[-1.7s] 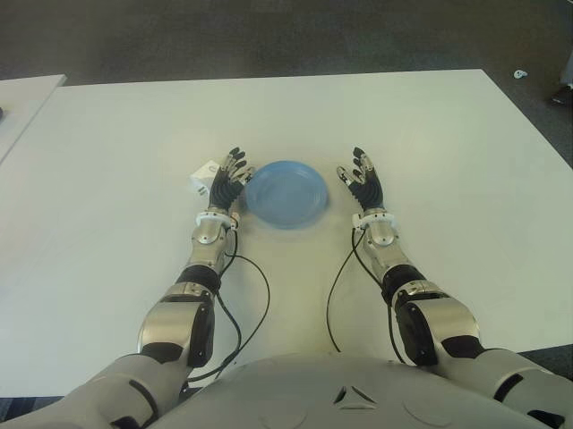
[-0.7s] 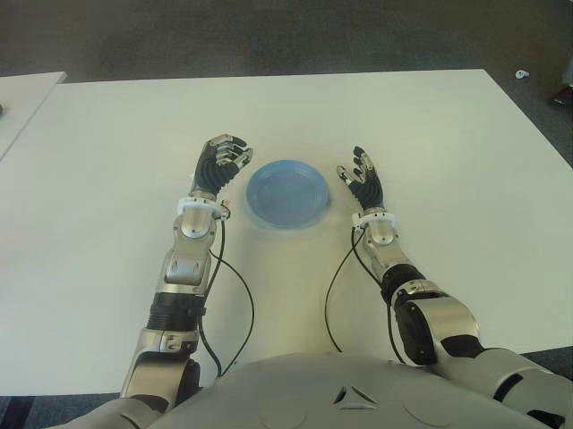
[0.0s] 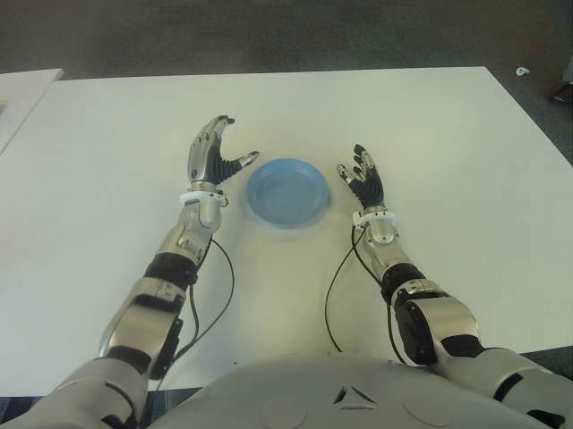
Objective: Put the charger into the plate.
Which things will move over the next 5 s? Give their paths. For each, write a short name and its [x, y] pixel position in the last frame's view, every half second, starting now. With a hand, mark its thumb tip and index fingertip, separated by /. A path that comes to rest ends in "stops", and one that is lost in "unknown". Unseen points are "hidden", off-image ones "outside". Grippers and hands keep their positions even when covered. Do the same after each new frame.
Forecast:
left robot hand: [258, 153]/[234, 121] [255, 159]/[230, 124] [254, 158]/[230, 123] [247, 161]/[221, 131] [240, 164]/[212, 139] [234, 166]/[205, 143] [229, 166]/[198, 144] [225, 167]/[193, 146] [229, 171]/[198, 150] [230, 175]/[199, 154] [231, 176]/[201, 155]

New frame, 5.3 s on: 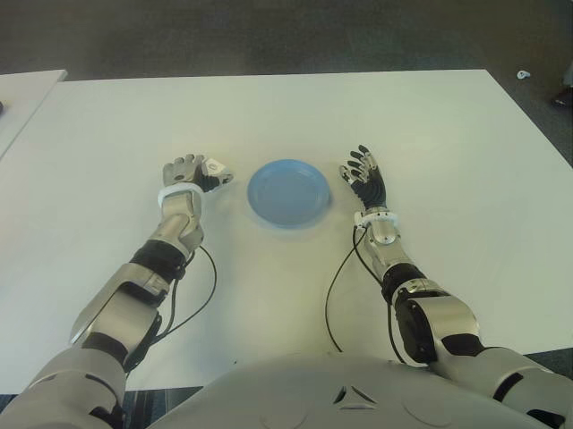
white charger: [209, 177] [209, 177] [209, 177] [209, 177] [209, 177] [208, 175] [208, 174] [207, 173] [210, 172] [232, 163] [254, 155]
left robot hand: [233, 177]/[203, 156] [232, 184]/[201, 161] [234, 183]/[201, 157] [234, 182]/[202, 156] [235, 182]/[202, 156] [232, 179]/[201, 156] [230, 179]/[199, 156] [228, 178]/[198, 156] [233, 177]/[202, 155] [255, 170]/[224, 146] [278, 164]/[247, 137]

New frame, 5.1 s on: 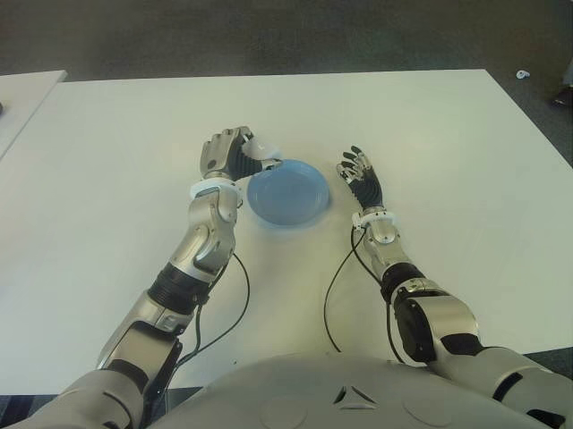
white charger: [258, 153] [282, 168] [300, 189] [304, 201] [306, 211] [308, 216] stops
left robot hand: [282, 163]/[252, 135] [304, 177]/[277, 148] [321, 198]/[295, 170] [317, 200]/[300, 178] [307, 197]/[303, 182] [304, 199]/[301, 179] [312, 201]/[305, 170] [314, 202]/[307, 170] [316, 200]/[310, 168] [299, 179]/[290, 139] [279, 158]/[267, 113]

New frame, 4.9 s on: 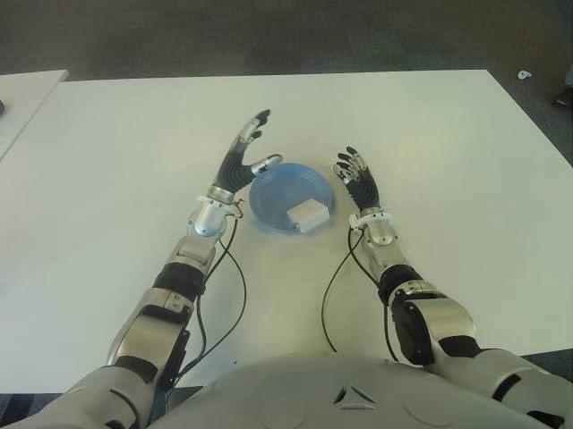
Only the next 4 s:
left robot hand: [281, 157]/[269, 111] [272, 161]/[258, 124] [263, 166]/[246, 136] [257, 167]/[237, 145] [254, 166]/[233, 146] [252, 164]/[231, 147] [253, 162]/[235, 147] stops

